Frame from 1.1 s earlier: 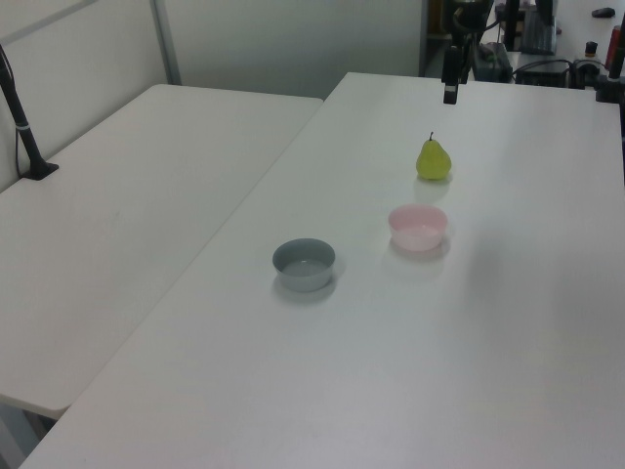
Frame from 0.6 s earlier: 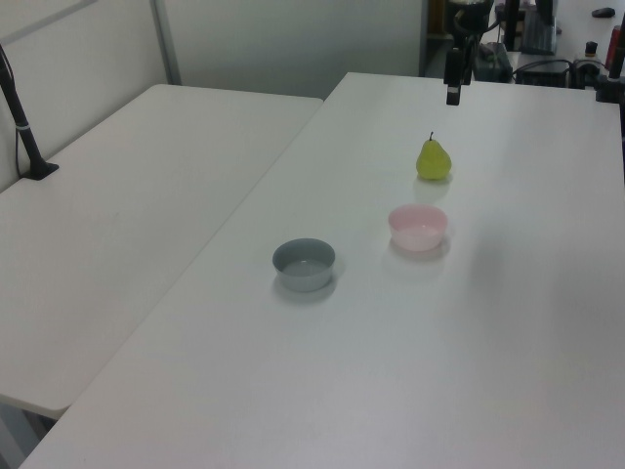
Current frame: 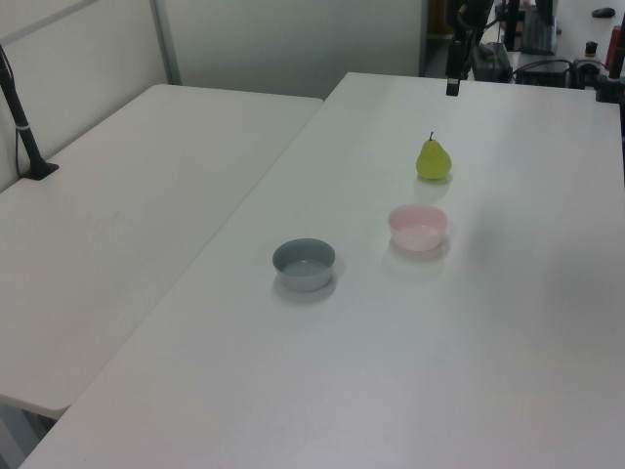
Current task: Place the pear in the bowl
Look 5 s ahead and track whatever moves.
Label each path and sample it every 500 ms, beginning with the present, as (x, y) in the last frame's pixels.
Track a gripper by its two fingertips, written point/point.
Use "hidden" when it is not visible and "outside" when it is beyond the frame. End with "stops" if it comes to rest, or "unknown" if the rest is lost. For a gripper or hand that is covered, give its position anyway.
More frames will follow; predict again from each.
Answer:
green pear: (434, 161) (434, 161) (434, 161) (433, 161) (433, 159) (431, 127) (428, 129) (426, 167) (428, 198) (426, 218) (426, 221)
gripper: (460, 77)/(452, 96) (449, 100)/(447, 119) (439, 134)/(438, 155) (442, 150)/(442, 171) (442, 157)/(442, 173) (441, 124)/(440, 139) (438, 120)/(437, 135) (438, 169)/(437, 186) (434, 191)/(434, 209) (429, 197)/(428, 221) (425, 181)/(423, 205)

